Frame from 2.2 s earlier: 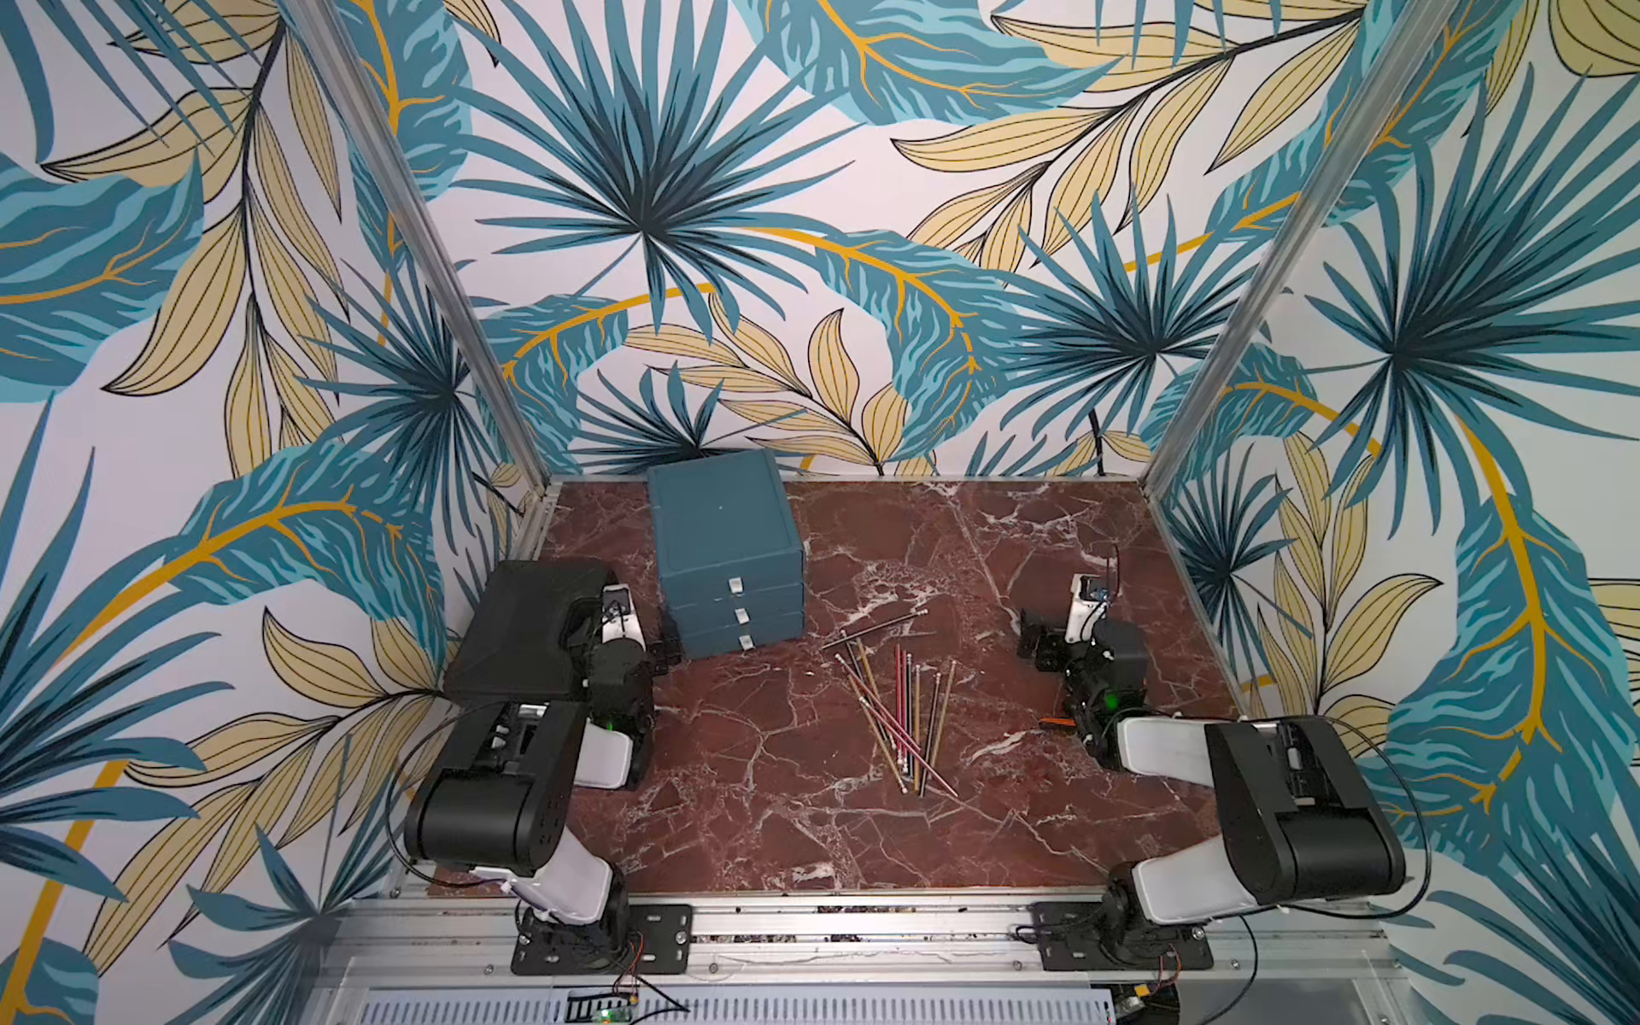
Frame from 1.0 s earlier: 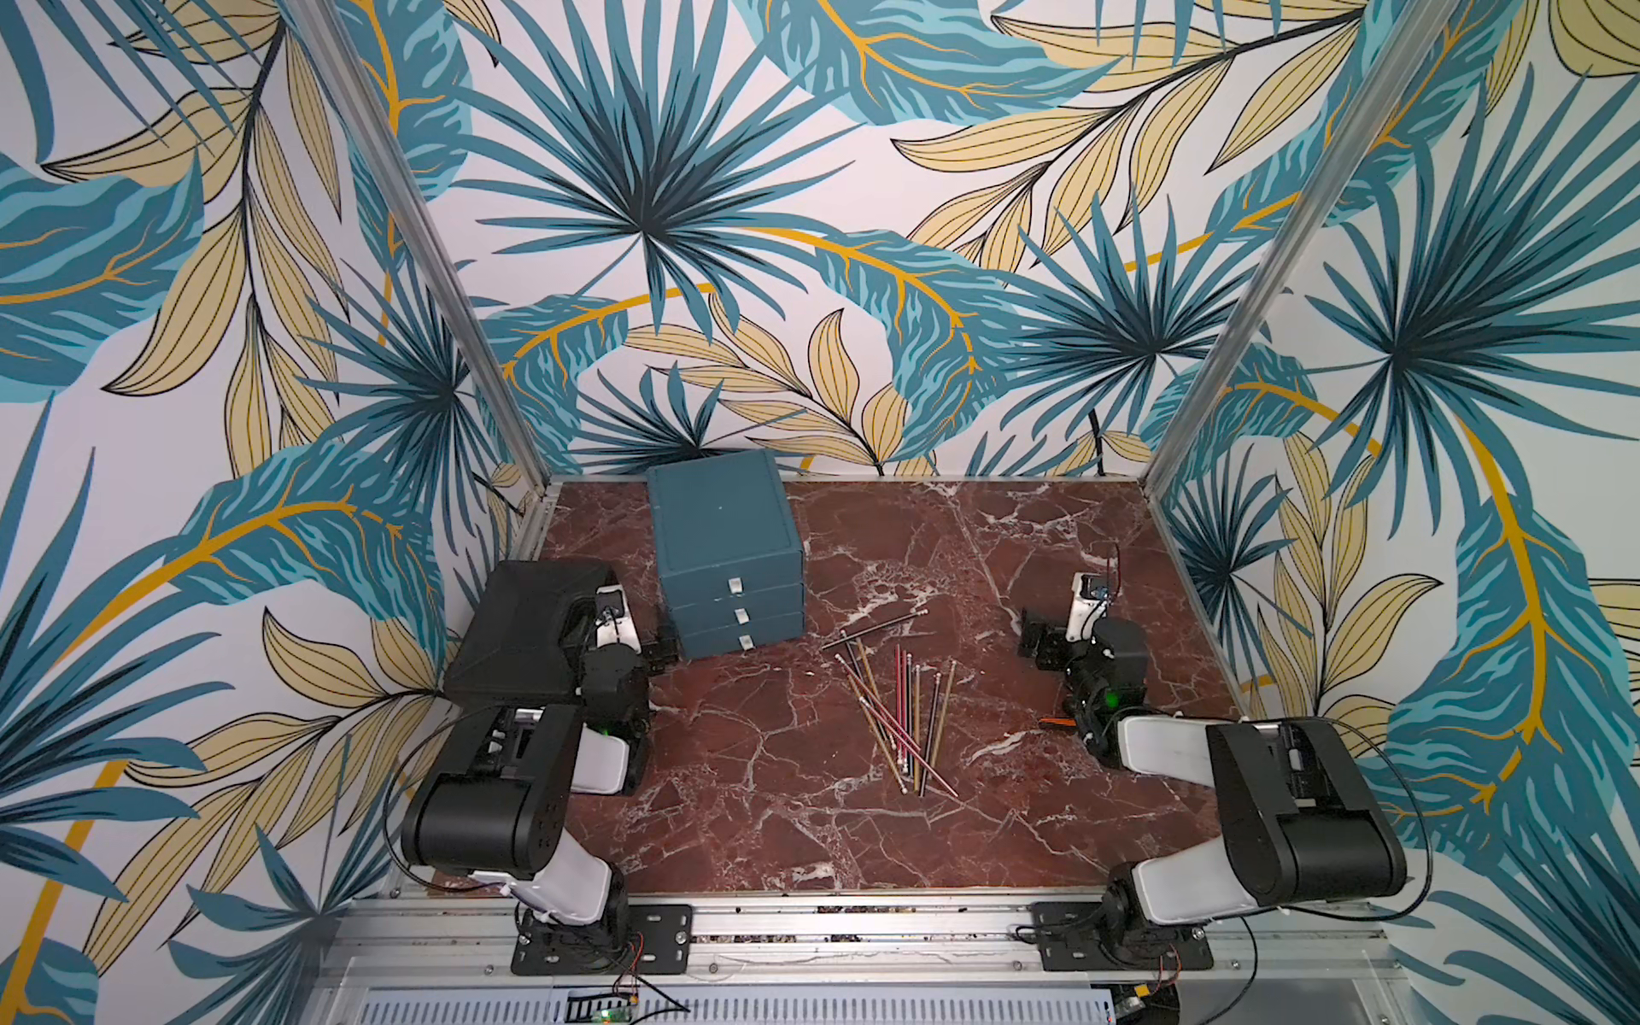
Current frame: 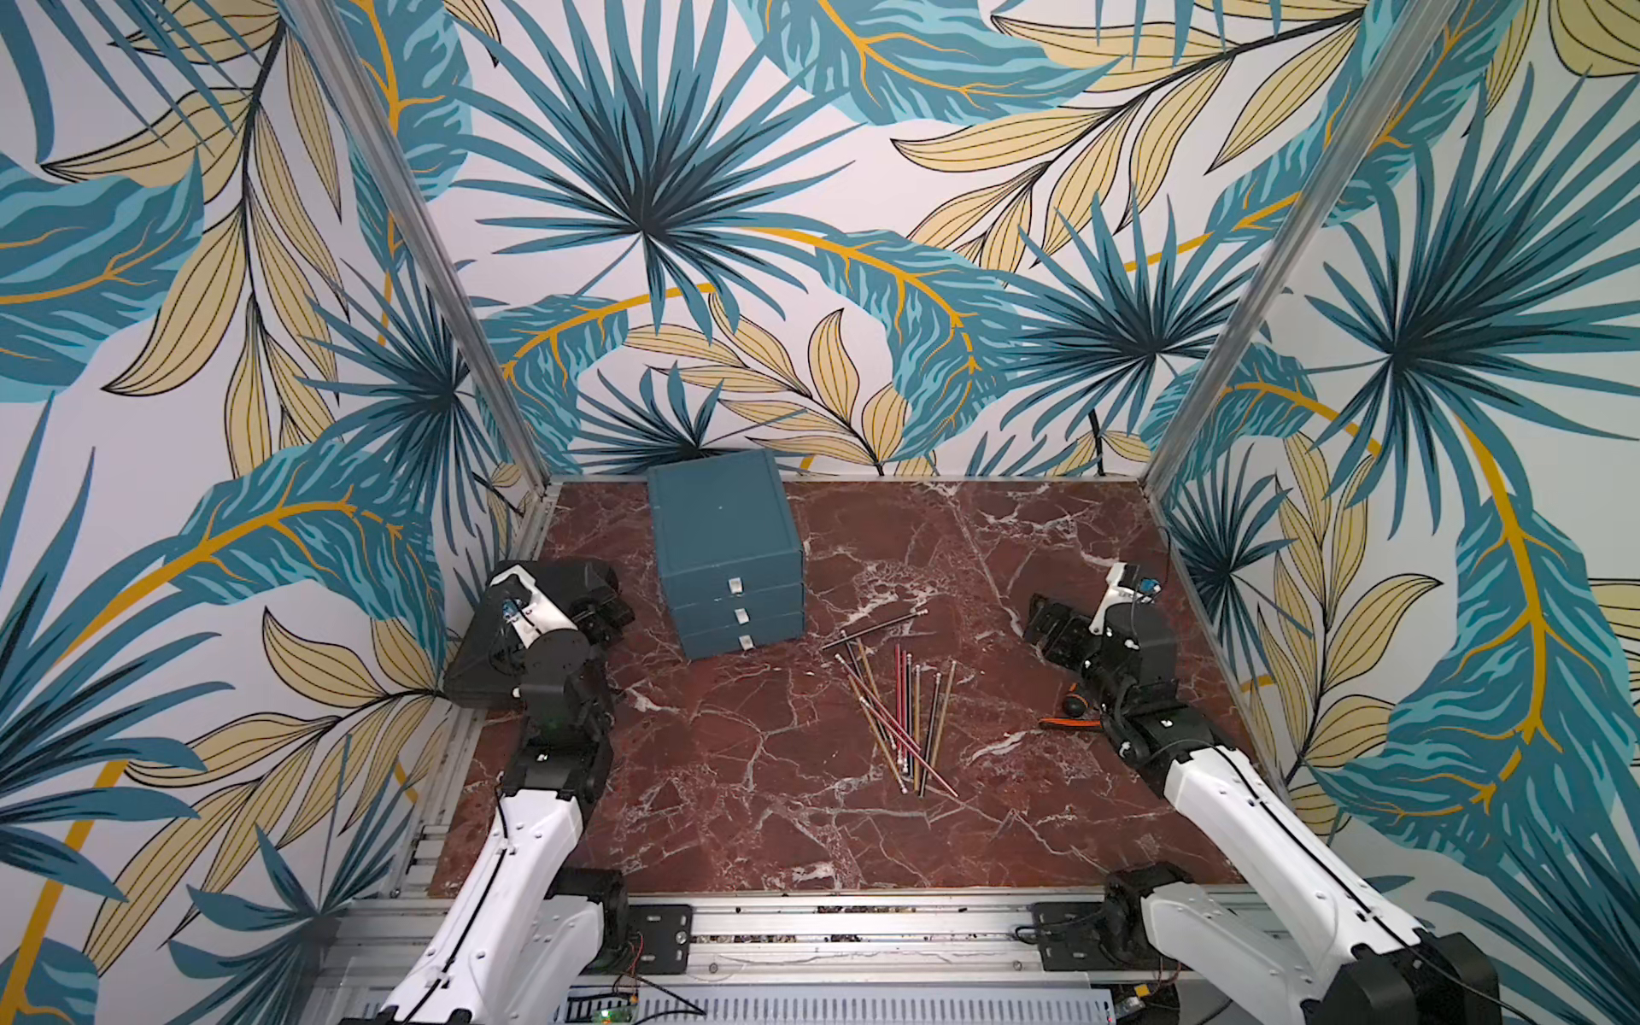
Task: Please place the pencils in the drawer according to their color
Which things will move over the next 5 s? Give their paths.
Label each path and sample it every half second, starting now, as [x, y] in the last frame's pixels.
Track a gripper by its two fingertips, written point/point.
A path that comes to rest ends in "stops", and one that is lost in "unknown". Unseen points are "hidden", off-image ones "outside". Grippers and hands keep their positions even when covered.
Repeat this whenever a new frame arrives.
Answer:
teal drawer with white pull tab: [725, 530] [725, 530] [725, 530] [725, 530] [726, 530] [731, 529] [736, 527] [737, 526] [738, 525] [744, 548] [750, 570]
robot's left gripper: [521, 607]/[590, 567] [546, 596]/[610, 555] [581, 581]/[642, 544] [621, 575]/[676, 543] [650, 576]/[695, 549] [673, 569]/[708, 544] [673, 563]/[707, 539] stops
robot's right gripper: [1033, 598]/[1092, 622] [952, 618]/[1009, 635] [871, 615]/[926, 624] [843, 631]/[897, 636] [816, 634]/[865, 637] [789, 624]/[830, 627] [761, 596]/[787, 603] [745, 580]/[763, 587] [748, 575]/[755, 578] [752, 582]/[753, 583] [765, 621]/[766, 622]

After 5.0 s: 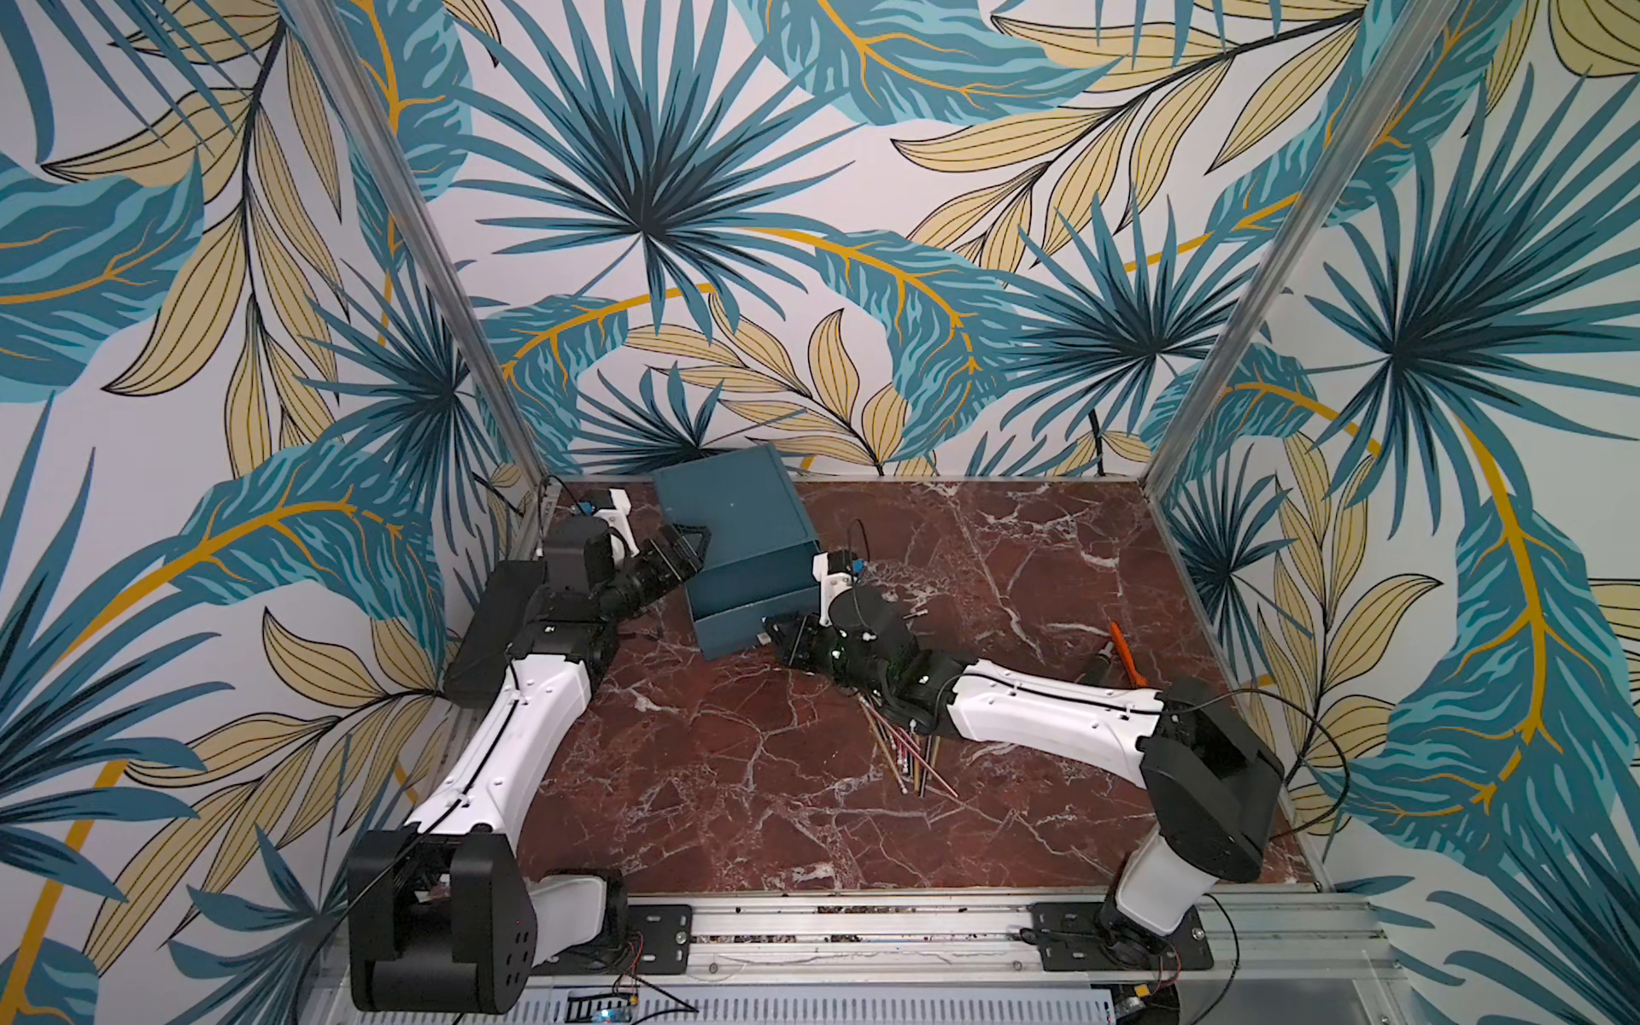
teal drawer with white pull tab: [751, 571] [758, 600] [764, 625] stops
robot's left gripper: [672, 555]/[708, 531] [672, 556]/[707, 532] [672, 558]/[706, 534] [661, 558]/[702, 531] [635, 567]/[681, 536] [624, 577]/[671, 543] stops
robot's right gripper: [766, 624]/[767, 625] [767, 672]/[768, 672] [766, 686]/[786, 686] [817, 678]/[850, 675] [936, 696]/[966, 693] [894, 705]/[910, 700] [876, 707]/[891, 703] [881, 704]/[895, 700] [877, 707]/[891, 703] [883, 704]/[888, 703] [893, 677]/[898, 676]

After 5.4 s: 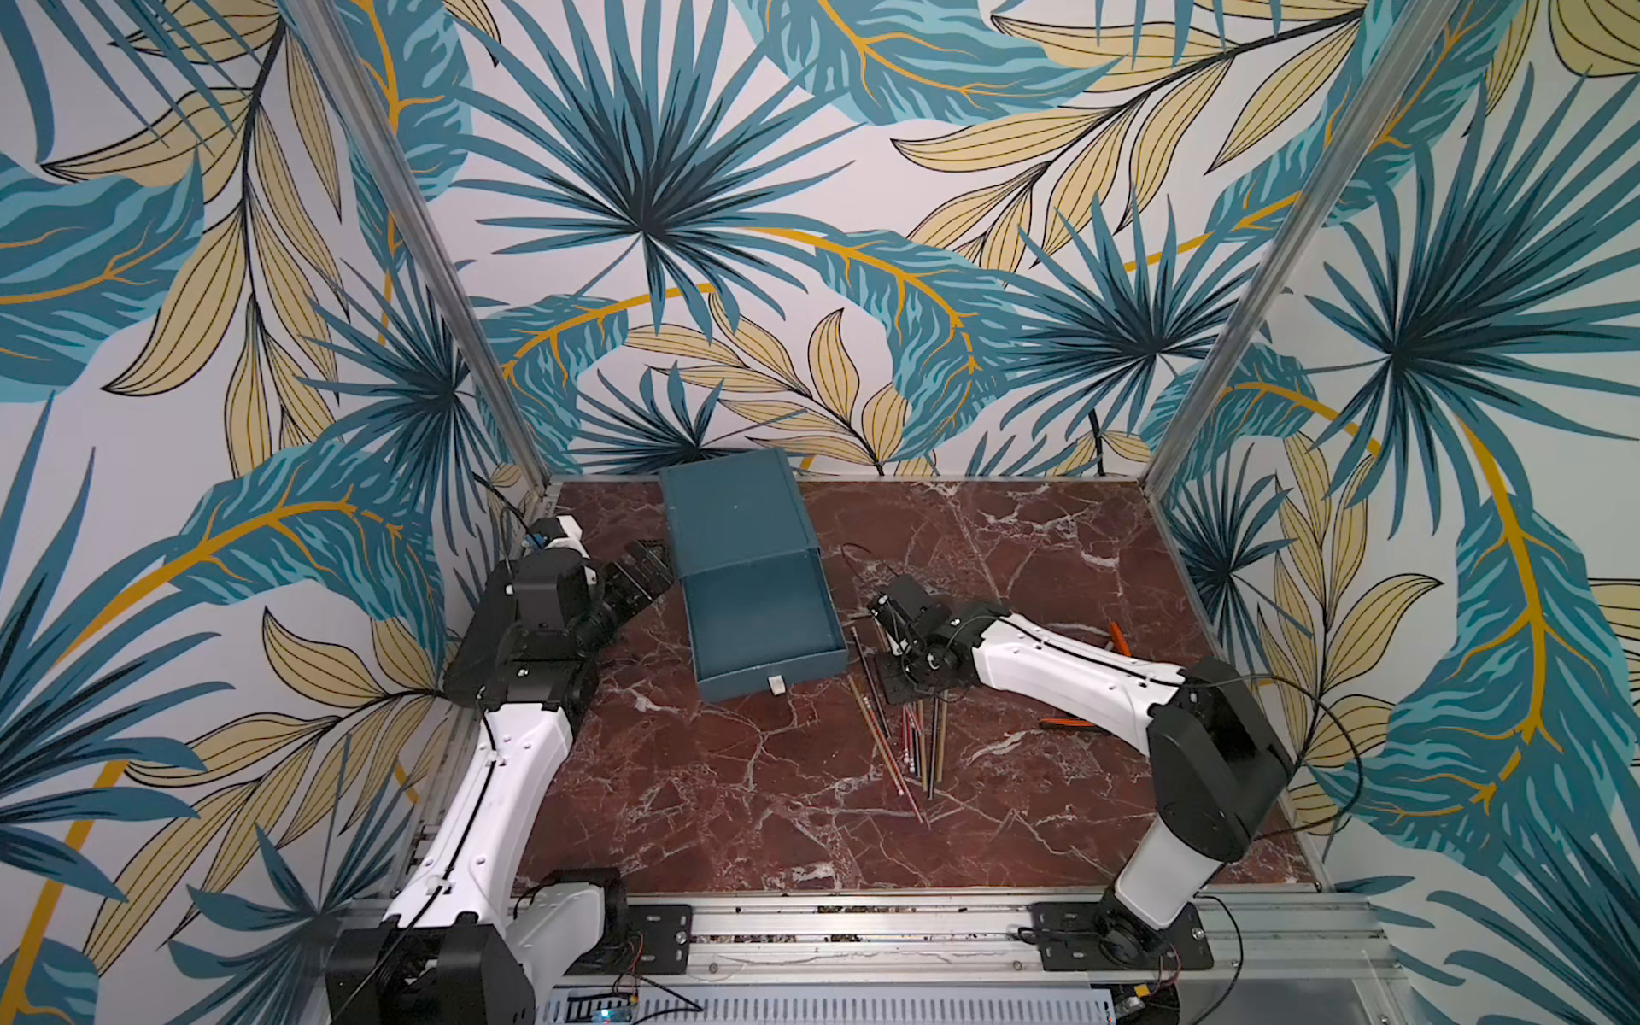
pink striped pencil: [894, 712] [894, 712] [894, 712] [898, 694] [903, 662] [866, 605] [793, 573] [766, 599] [753, 629] stops
robot's right gripper: [895, 685]/[900, 683] [884, 703]/[890, 701] [883, 703]/[889, 702] [884, 699]/[890, 697] [900, 683]/[904, 682] [879, 593]/[884, 591] [787, 587]/[791, 584] [770, 612]/[774, 608] [771, 622]/[784, 606] [799, 596]/[816, 582] [899, 646]/[915, 640]

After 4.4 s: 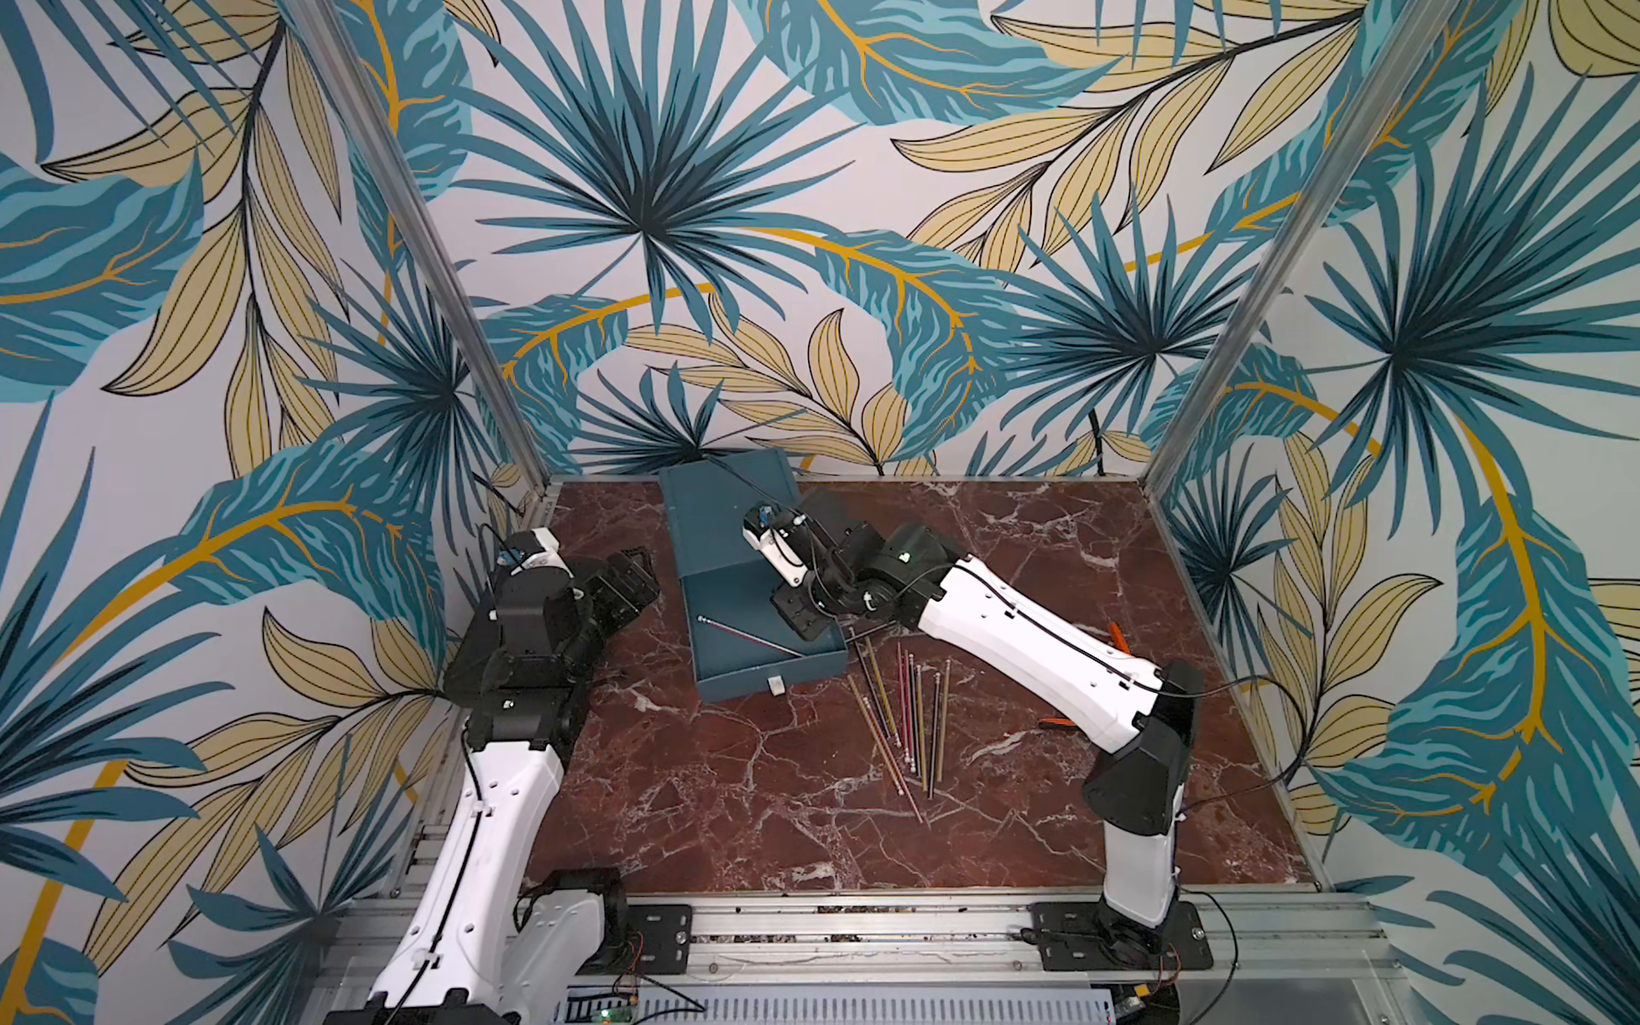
pink pencil: [905, 707] [905, 707] [905, 707] [905, 707] [905, 707] [905, 707] [905, 707] [906, 693] [909, 676] [905, 621] [860, 559]
robot's right gripper: [782, 602]/[797, 587] [886, 629]/[903, 622] [904, 681]/[915, 679] [893, 693]/[902, 692] [897, 702]/[907, 702] [896, 704]/[905, 704] [897, 704]/[902, 704] [898, 703]/[902, 703] [903, 683]/[907, 683] [904, 631]/[909, 630] [867, 549]/[871, 547]

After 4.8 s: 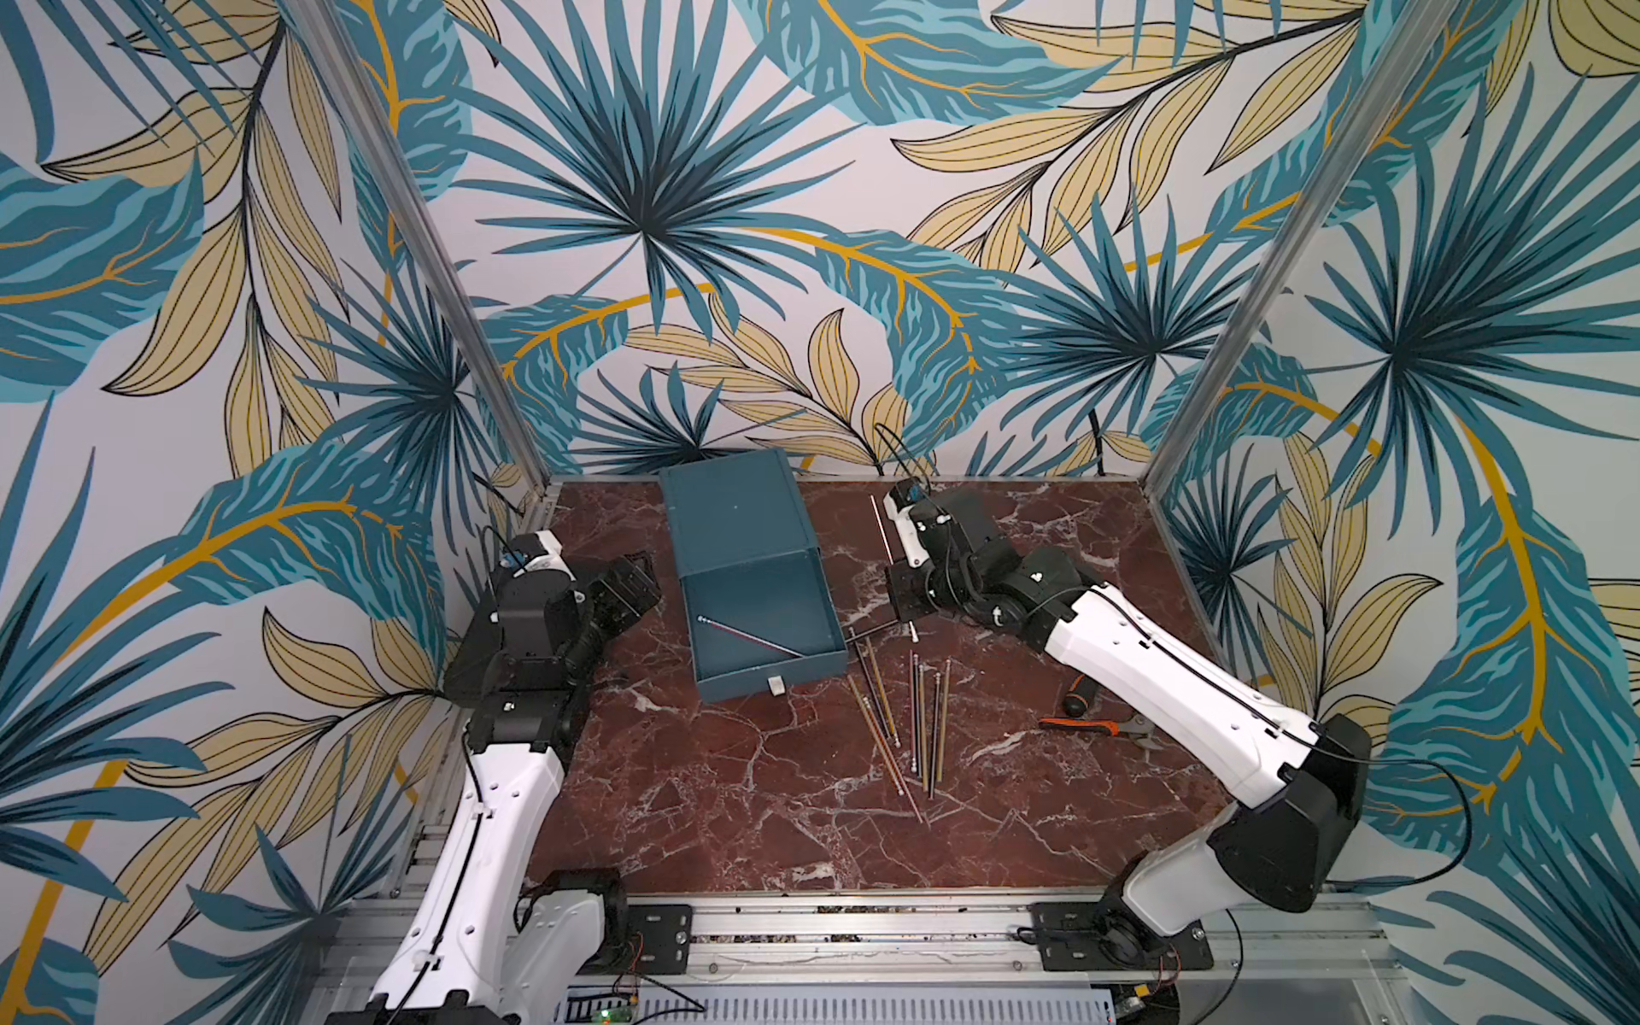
pink pencil: [894, 569] [808, 545] [782, 577] [760, 614] [743, 643] stops
robot's right gripper: [891, 574]/[895, 572] [808, 547]/[811, 544] [773, 586]/[776, 583] [772, 606]/[781, 596] [775, 589]/[790, 575] [857, 571]/[879, 562] [909, 653]/[929, 650] [899, 697]/[915, 696] [901, 706]/[914, 705] stops

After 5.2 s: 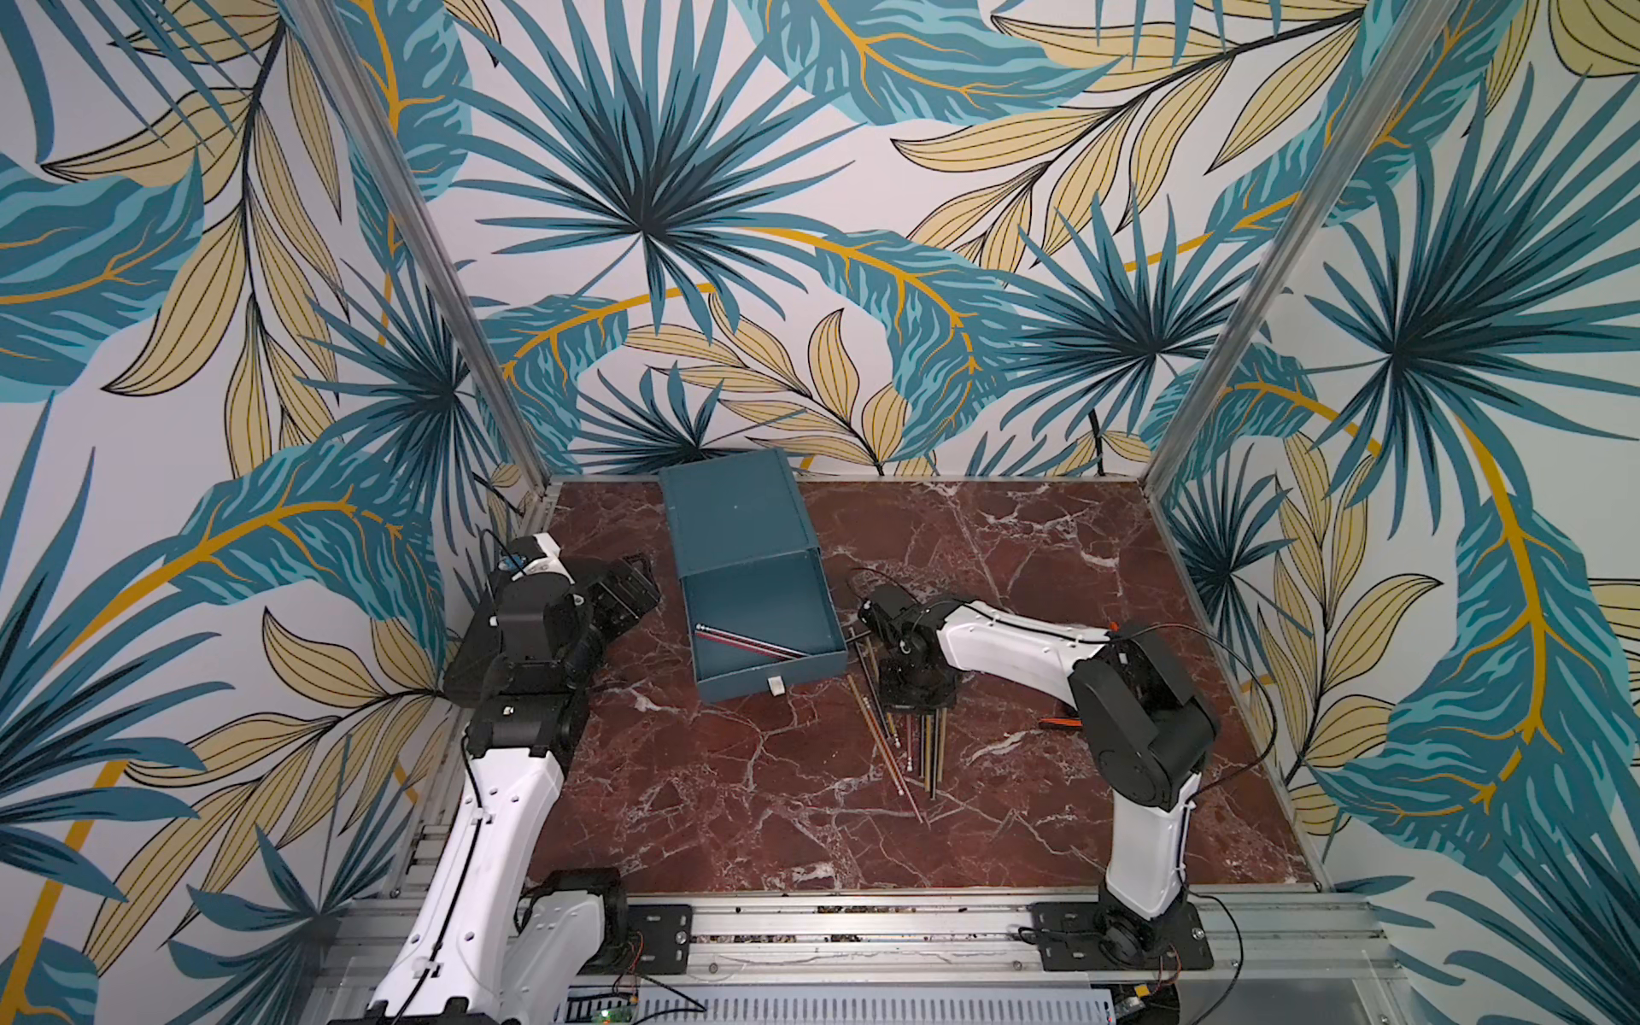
pink striped pencil: [912, 712] [917, 702] [915, 659] [885, 571] [814, 549] [771, 588] [767, 611] [761, 628] stops
robot's right gripper: [906, 709]/[910, 709] [912, 702]/[916, 702] [906, 656]/[910, 656] [888, 561]/[892, 560] [800, 560]/[804, 557] [767, 594]/[769, 590] [767, 613]/[779, 595] [765, 601]/[779, 581] [802, 565]/[821, 550] [883, 600]/[909, 589] [912, 693]/[927, 691]

